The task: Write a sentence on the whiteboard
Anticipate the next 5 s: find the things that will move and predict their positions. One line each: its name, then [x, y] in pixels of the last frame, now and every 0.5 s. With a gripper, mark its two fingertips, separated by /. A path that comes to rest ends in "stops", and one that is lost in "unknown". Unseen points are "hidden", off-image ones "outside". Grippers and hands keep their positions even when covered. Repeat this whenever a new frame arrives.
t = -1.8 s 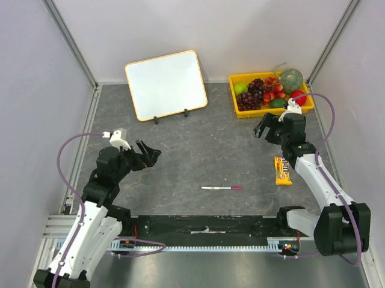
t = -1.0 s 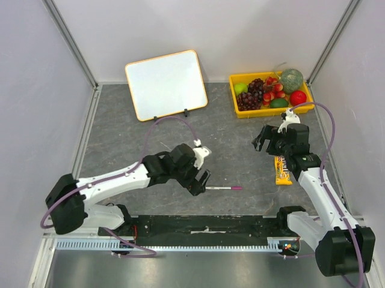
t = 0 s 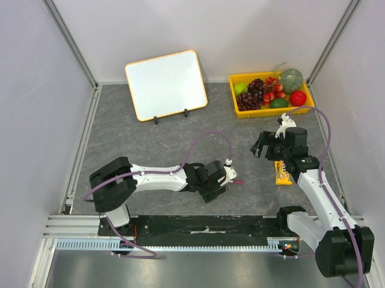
white marker with magenta cap: [224, 181] [222, 175] [214, 168] [199, 151] [196, 140] [198, 140] [203, 133] [203, 131] [204, 134] [205, 139] [206, 143]
robot's left gripper: [206, 183]/[213, 196] [215, 171]/[222, 186] [208, 175]/[208, 175] [194, 151]/[194, 151] [193, 148]/[193, 148] [191, 148]/[197, 154] [197, 157]/[197, 157] [193, 155]/[193, 155] [195, 165]/[195, 165] [194, 168]/[194, 168] [191, 159]/[195, 169]
robot's right gripper: [252, 148]/[270, 151] [251, 149]/[269, 151] [249, 151]/[266, 152] [228, 150]/[241, 146] [194, 141]/[199, 135] [193, 135]/[193, 135] [198, 131]/[200, 130] [202, 140]/[206, 130] [201, 145]/[200, 138] [200, 149]/[199, 146] [200, 146]/[200, 146]

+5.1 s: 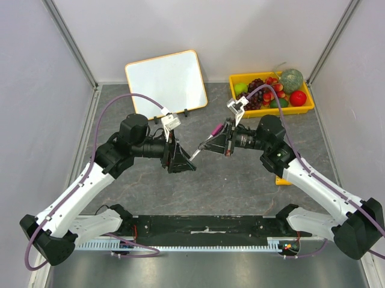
white marker with magenta cap: [206, 142] [219, 142] [233, 142] [237, 143] [239, 145] [240, 146] [241, 146] [243, 148] [250, 149] [259, 151] [261, 153]
yellow-framed whiteboard: [167, 85] [167, 85] [167, 85] [167, 85] [167, 85] [167, 85] [167, 86] [173, 105] [184, 127] [199, 141] [201, 144]
robot's left gripper: [191, 158]/[196, 167] [183, 150]/[197, 153] [178, 143]/[192, 143] [184, 125]/[198, 124] [182, 122]/[193, 121] [185, 118]/[191, 117] [185, 120]/[186, 120] [185, 143]/[186, 143] [204, 169]/[205, 169] [214, 183]/[216, 183] [220, 187]/[227, 188]
robot's right gripper: [200, 145]/[200, 145] [225, 137]/[225, 137] [230, 143]/[230, 143] [234, 145]/[234, 145] [235, 147]/[236, 147] [237, 148]/[237, 147] [237, 148]/[237, 148] [239, 149]/[239, 149] [247, 152]/[247, 152] [256, 152]/[256, 152] [258, 153]/[258, 153]

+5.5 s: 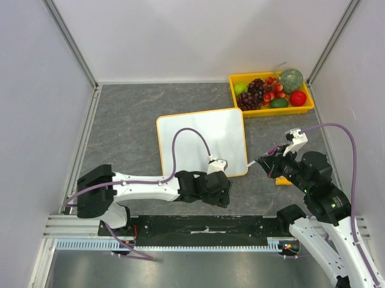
white marker with magenta cap: [263, 156] [263, 163] [260, 162] [256, 159] [252, 157] [248, 157] [245, 156] stops
yellow-framed whiteboard: [202, 146] [202, 146] [202, 146] [203, 145] [207, 149] [214, 156] [221, 161] stops
robot's left gripper: [212, 197]/[228, 202] [189, 194]/[205, 198] [170, 190]/[183, 192] [178, 186]/[189, 188] [185, 184]/[186, 185] [191, 193]/[192, 193] [199, 204]/[208, 206] [199, 208]/[210, 211] [198, 195]/[214, 202] [183, 164]/[198, 167] [171, 163]/[184, 162]
robot's right gripper: [257, 157]/[257, 157] [257, 164]/[257, 164] [252, 165]/[252, 165] [249, 161]/[249, 161] [245, 159]/[245, 159] [242, 158]/[243, 157] [240, 157]/[241, 157] [241, 157]/[241, 157] [239, 155]/[239, 155] stops

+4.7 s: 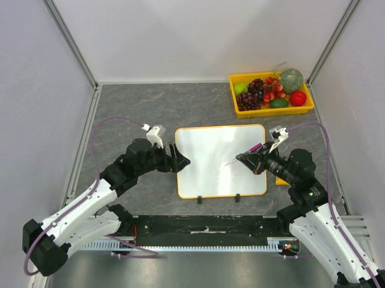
white marker with magenta cap: [243, 155] [243, 155] [243, 156] [242, 156] [241, 155] [239, 154] [232, 152] [225, 150] [223, 148] [217, 144] [215, 140]
robot's left gripper: [175, 160]/[189, 161] [172, 163]/[184, 163] [180, 161]/[189, 162] [185, 167]/[191, 169] [183, 171]/[189, 173] [182, 171]/[189, 174] [179, 162]/[188, 165] [175, 156]/[185, 157] [181, 159]/[189, 161] [183, 164]/[187, 166] [184, 168]/[185, 168]
robot's right gripper: [238, 155]/[238, 155] [238, 156]/[238, 156] [238, 156]/[238, 156] [237, 157]/[238, 157] [236, 157]/[237, 157] [235, 155]/[235, 155] [231, 153]/[231, 153] [220, 151]/[220, 151] [219, 149]/[219, 149] [213, 144]/[213, 144] [210, 141]/[211, 141]

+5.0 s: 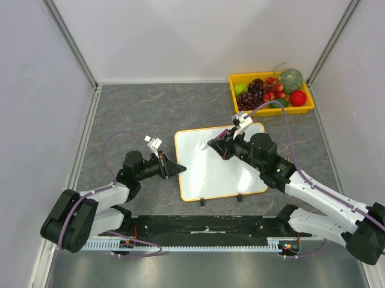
white marker with magenta cap: [215, 140] [211, 135] [206, 134] [203, 131] [203, 131] [204, 135] [205, 139] [204, 137] [200, 131] [203, 131] [205, 132]
robot's right gripper: [210, 141]/[211, 141] [207, 135]/[207, 135] [201, 133]/[201, 133] [198, 131]/[199, 131] [199, 130]/[199, 130] [201, 135]/[202, 135] [201, 140]/[201, 140] [200, 134]/[200, 134] [197, 131]/[197, 131] [200, 131]/[200, 131] [201, 132]/[202, 132]

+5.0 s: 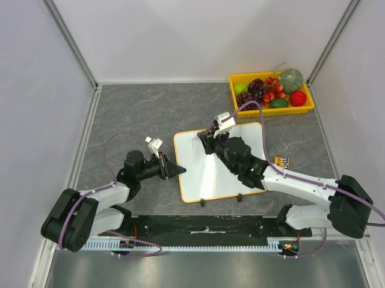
white marker with magenta cap: [205, 132] [208, 133] [209, 136] [208, 137] [208, 137] [211, 135] [212, 133] [213, 135] [214, 137] [214, 134] [214, 133]
robot's right gripper: [201, 132]/[201, 132] [204, 133]/[204, 133] [206, 136]/[206, 136] [201, 138]/[201, 138] [206, 135]/[206, 135] [209, 134]/[209, 134] [209, 133]/[209, 133] [211, 135]/[211, 135] [211, 137]/[211, 137] [211, 134]/[211, 134] [212, 131]/[212, 131]

